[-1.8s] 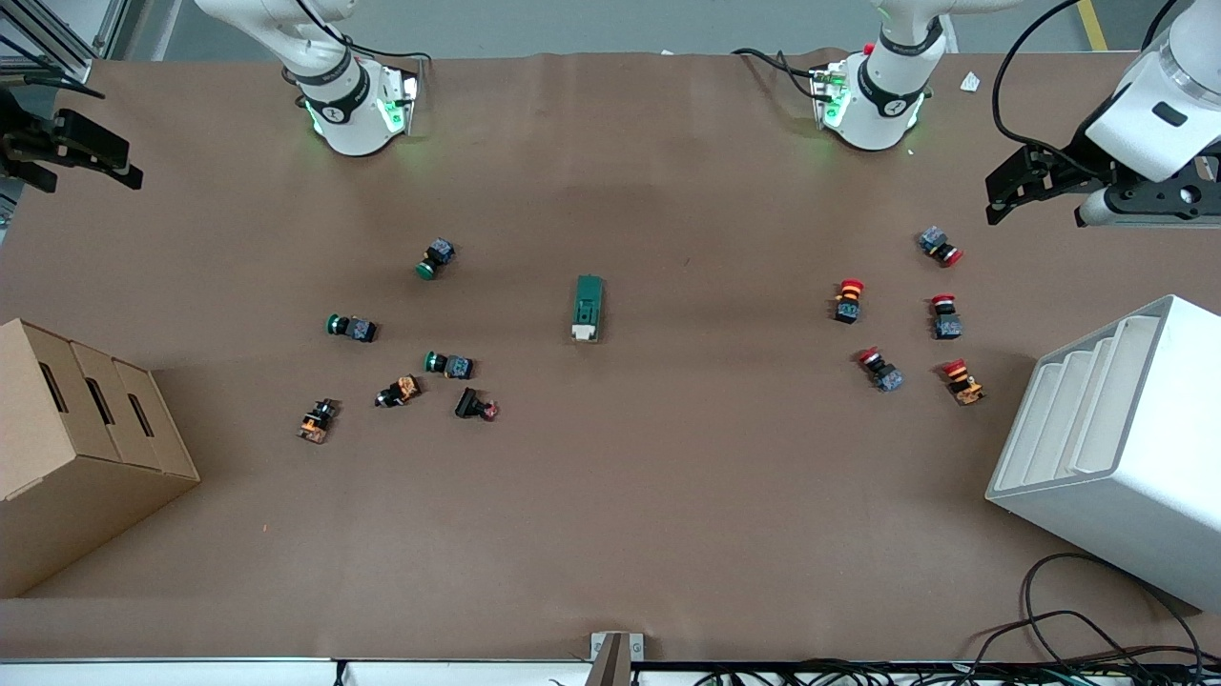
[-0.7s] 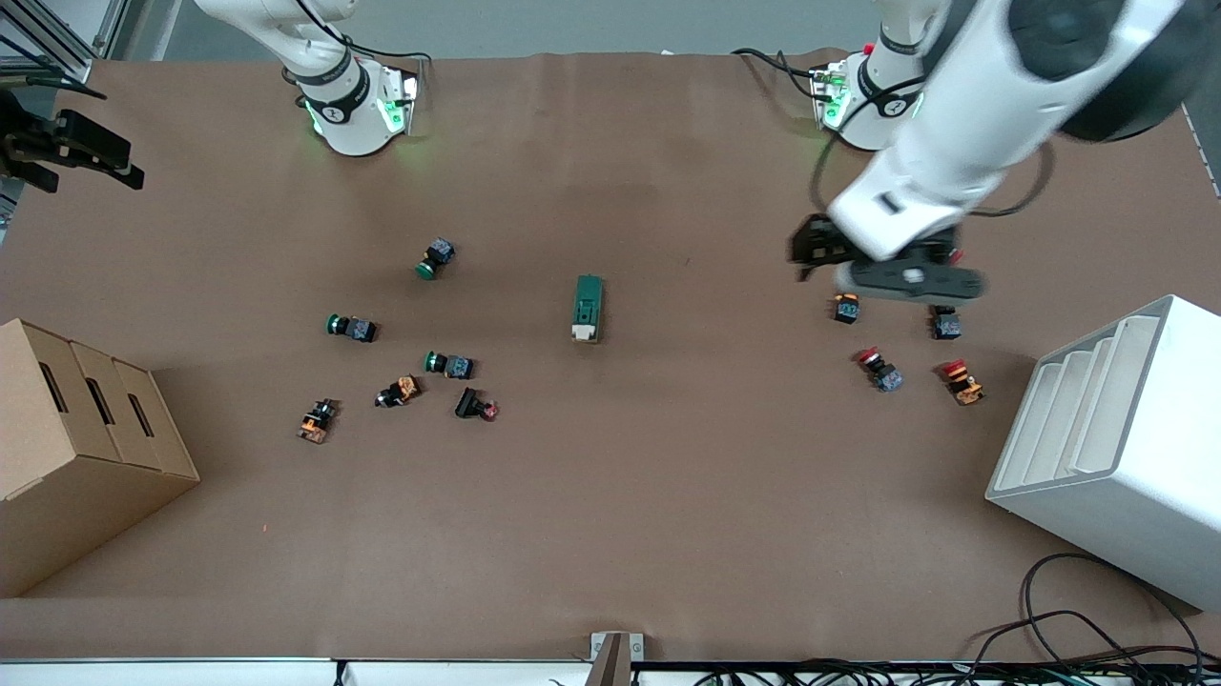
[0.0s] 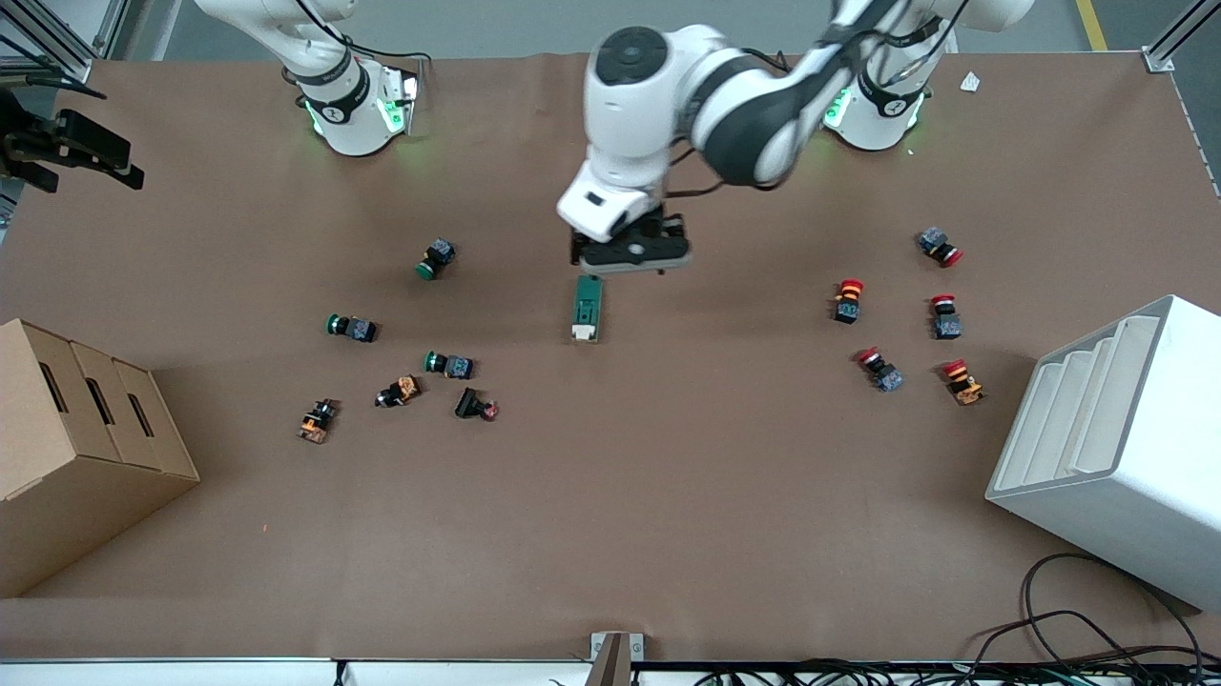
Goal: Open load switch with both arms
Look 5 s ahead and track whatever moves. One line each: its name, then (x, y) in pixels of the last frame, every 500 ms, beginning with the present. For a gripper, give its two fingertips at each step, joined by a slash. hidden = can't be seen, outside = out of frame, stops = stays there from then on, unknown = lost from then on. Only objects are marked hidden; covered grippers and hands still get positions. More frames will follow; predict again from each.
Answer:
robot's left gripper: (594, 276)/(655, 271) (553, 272)/(605, 264) (559, 281)/(608, 276) (559, 281)/(605, 284) stops
robot's right gripper: (59, 185)/(139, 181) (58, 188)/(137, 184) (90, 231)/(165, 228) (123, 263)/(193, 265) (241, 274)/(303, 297) (376, 284)/(425, 322) (475, 297)/(513, 341) (542, 299)/(565, 345) (563, 299)/(582, 345) (566, 292)/(584, 337) (565, 265)/(585, 311)

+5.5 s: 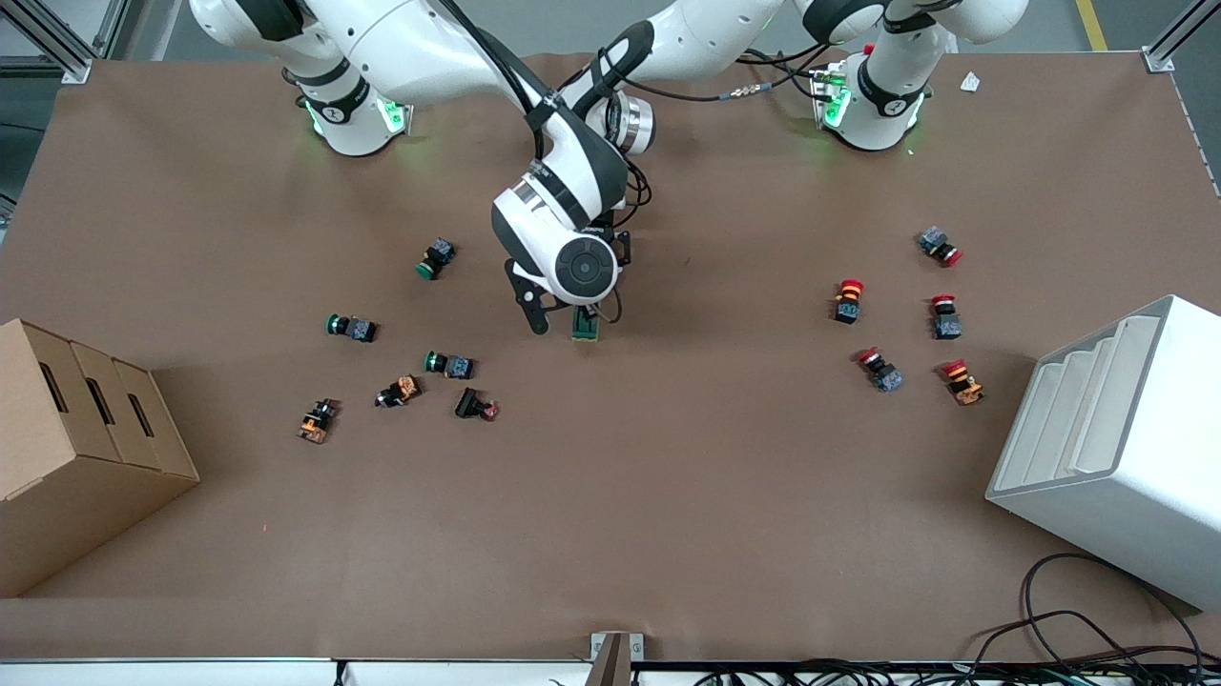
robot's left gripper: (566, 284)/(610, 288) (566, 284)/(611, 288) (566, 284)/(611, 288) (566, 284)/(611, 288) (565, 289)/(612, 292) (553, 273)/(602, 271) (564, 286)/(620, 273) (639, 313)/(703, 292) (746, 325)/(819, 304) (860, 298)/(943, 289) (969, 266)/(1057, 266)
robot's right gripper: (561, 254)/(582, 299) (561, 242)/(582, 287) (561, 241)/(582, 285) (528, 269)/(557, 312) (398, 309)/(446, 343) (248, 344)/(307, 354) (111, 330)/(175, 329) (85, 307)/(155, 308) (90, 299)/(162, 300) (84, 297)/(156, 299) (71, 290)/(146, 294)

